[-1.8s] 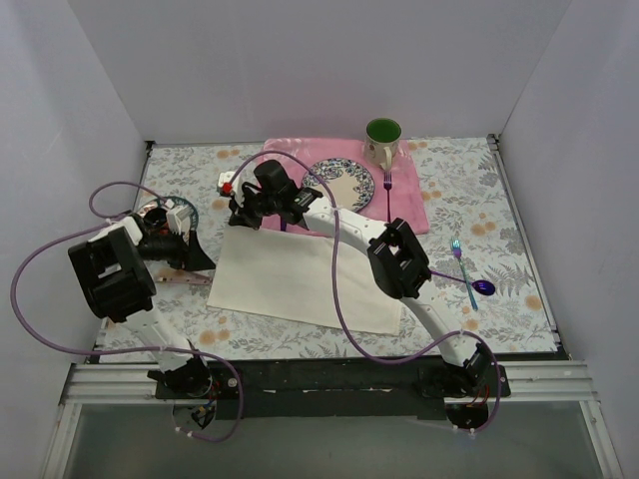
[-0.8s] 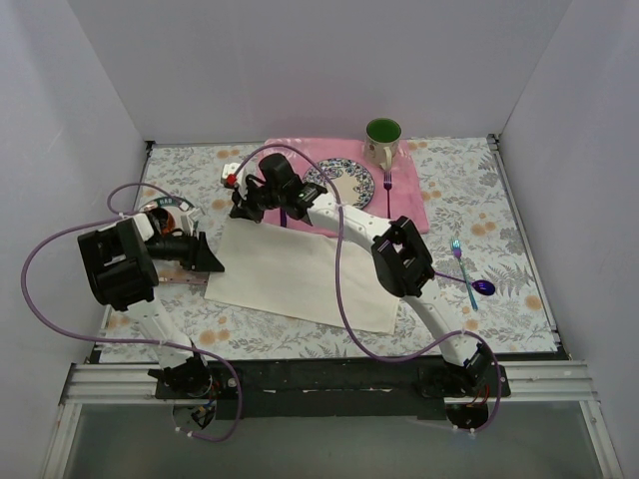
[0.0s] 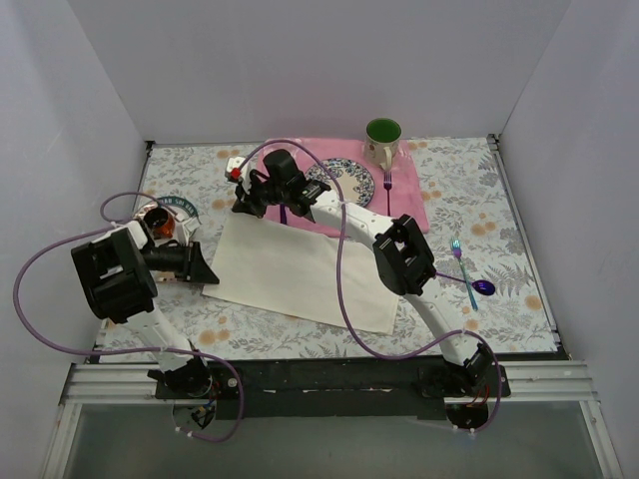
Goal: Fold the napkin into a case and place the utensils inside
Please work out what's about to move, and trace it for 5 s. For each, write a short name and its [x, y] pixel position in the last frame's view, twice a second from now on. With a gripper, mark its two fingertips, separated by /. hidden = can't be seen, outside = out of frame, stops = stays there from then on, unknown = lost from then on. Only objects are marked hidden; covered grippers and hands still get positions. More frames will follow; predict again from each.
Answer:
white cloth napkin: [305, 272] [304, 272] [291, 267] [303, 271] [321, 279] [326, 282] [330, 284] stops
robot's left gripper: [217, 281]/[220, 281] [213, 281]/[214, 281] [200, 263]/[201, 263] [240, 263]/[241, 263] [281, 277]/[281, 278] [322, 300]/[323, 301] [338, 306]/[339, 307] [349, 318]/[350, 319] stops
robot's right gripper: [234, 208]/[234, 208] [233, 207]/[233, 207] [231, 198]/[231, 198] [257, 191]/[257, 191] [291, 199]/[291, 199] [331, 228]/[331, 228] [348, 233]/[348, 233] [356, 245]/[356, 245] [362, 250]/[362, 250] [364, 251]/[364, 251] [369, 250]/[369, 250]

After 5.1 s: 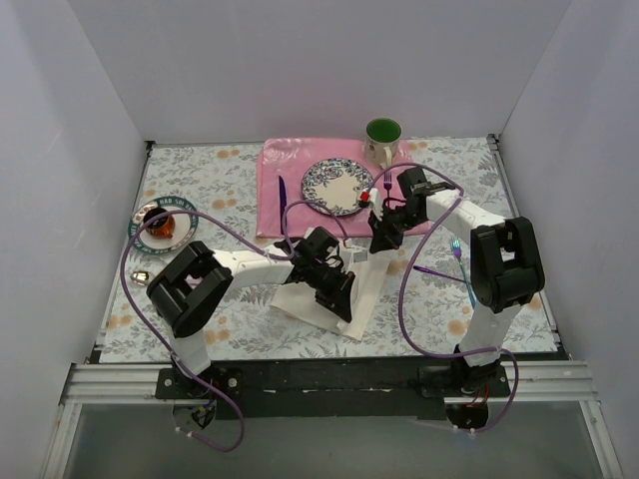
robot's left gripper: [350, 320]/[352, 321] [349, 322]/[350, 323] [348, 322]/[351, 323] [350, 319]/[359, 324] [346, 306]/[356, 315] [287, 286]/[293, 285] [288, 300]/[294, 295] [288, 295]/[295, 293] [342, 311]/[352, 325] [352, 312]/[364, 326] [322, 286]/[335, 300]
robot's right gripper: [370, 251]/[370, 251] [371, 253]/[371, 253] [373, 256]/[373, 256] [374, 257]/[376, 249] [375, 246]/[377, 241] [363, 251]/[364, 250] [356, 279]/[356, 279] [359, 300]/[360, 300] [375, 267]/[377, 267] [386, 269]/[388, 268] [389, 282]/[390, 282]

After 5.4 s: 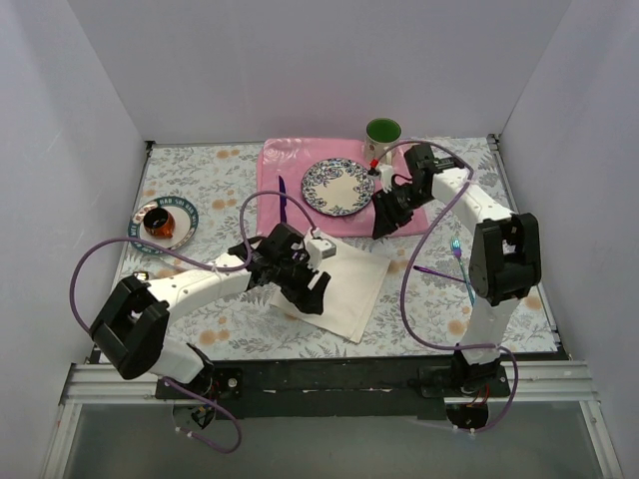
white cloth napkin: [332, 284] [332, 284] [335, 293] [339, 302] stops
robot's left gripper: [308, 297]/[323, 311] [297, 290]/[313, 302] [297, 292]/[311, 301] [302, 287]/[313, 290] [311, 289]/[313, 288] [305, 298]/[310, 293] [303, 293]/[312, 284] [300, 299]/[308, 285] [294, 295]/[300, 280] [302, 283]/[311, 271] [293, 292]/[303, 279]
robot's right gripper: [373, 239]/[378, 235] [365, 249]/[370, 245] [377, 277]/[377, 277] [388, 303]/[391, 300] [345, 240]/[346, 238] [318, 270]/[320, 268] [313, 271]/[316, 267] [312, 276]/[315, 276] [323, 269]/[325, 271] stops

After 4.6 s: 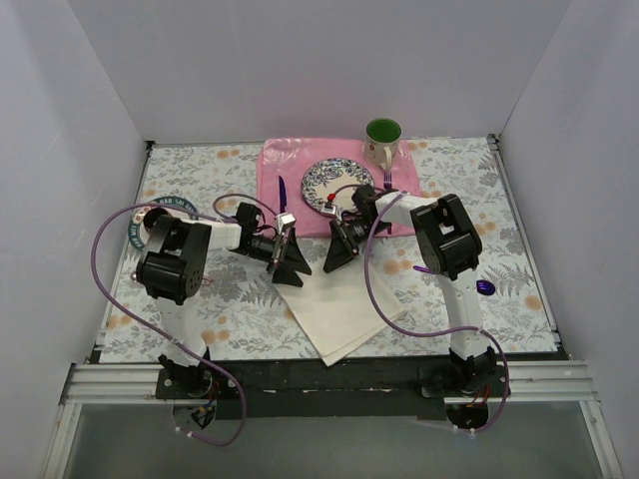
robot's left gripper: [303, 284]/[312, 272] [292, 293]/[302, 280] [291, 294]/[301, 280] [291, 294]/[301, 281] [291, 294]/[301, 282] [300, 273]/[311, 266] [333, 266]/[334, 266] [336, 273]/[337, 273] [335, 276]/[336, 275] [334, 268]/[335, 268] [332, 267]/[333, 267]
robot's right gripper: [322, 270]/[324, 271] [321, 270]/[323, 271] [302, 269]/[304, 270] [308, 266]/[311, 267] [319, 256]/[322, 257] [324, 246]/[325, 246] [347, 252]/[349, 256] [340, 252]/[347, 257] [348, 261]/[355, 267] [350, 260]/[356, 264] [355, 281]/[364, 283]

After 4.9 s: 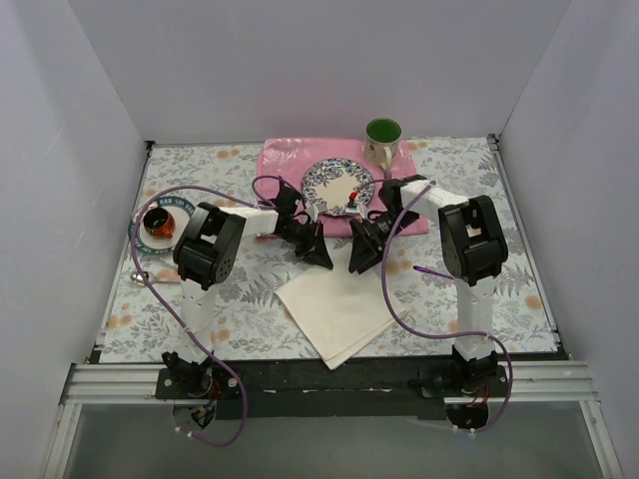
robot's left gripper: [332, 267]/[333, 267] [332, 267]/[333, 267] [331, 267]/[333, 267] [331, 267]/[332, 266] [331, 265]/[332, 264] [327, 247]/[335, 245] [320, 267]/[329, 260] [309, 287]/[322, 276] [309, 287]/[322, 276] [307, 289]/[319, 278] [303, 291]/[315, 279]
robot's right gripper: [349, 271]/[358, 273] [365, 286]/[373, 290] [377, 302]/[386, 304] [384, 307]/[393, 310] [390, 308]/[397, 309] [355, 251]/[360, 248] [336, 258]/[345, 259] [337, 260]/[346, 265] [325, 251]/[333, 255] [332, 252]/[341, 258] [338, 250]/[347, 256]

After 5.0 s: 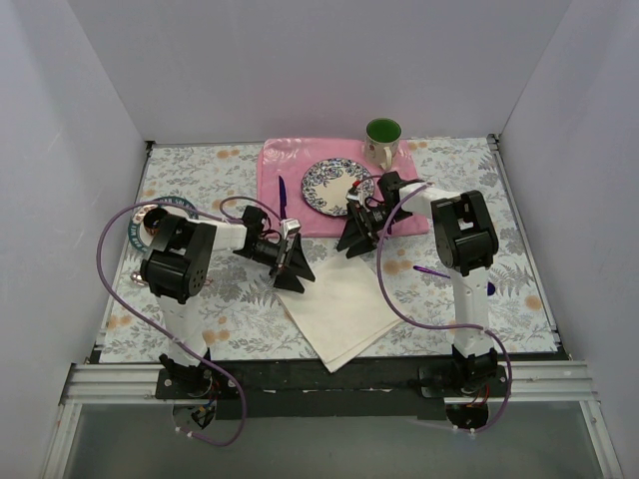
robot's left gripper: [303, 291]/[315, 280] [291, 301]/[304, 291] [285, 298]/[296, 286] [295, 275]/[307, 276] [295, 271]/[313, 283] [299, 241]/[314, 267] [327, 349]/[325, 361] stops
robot's right gripper: [338, 250]/[347, 256] [338, 250]/[347, 256] [337, 250]/[346, 256] [326, 253]/[332, 255] [327, 264]/[336, 266] [322, 249]/[330, 250] [342, 261]/[349, 257] [358, 254]/[369, 251] stops

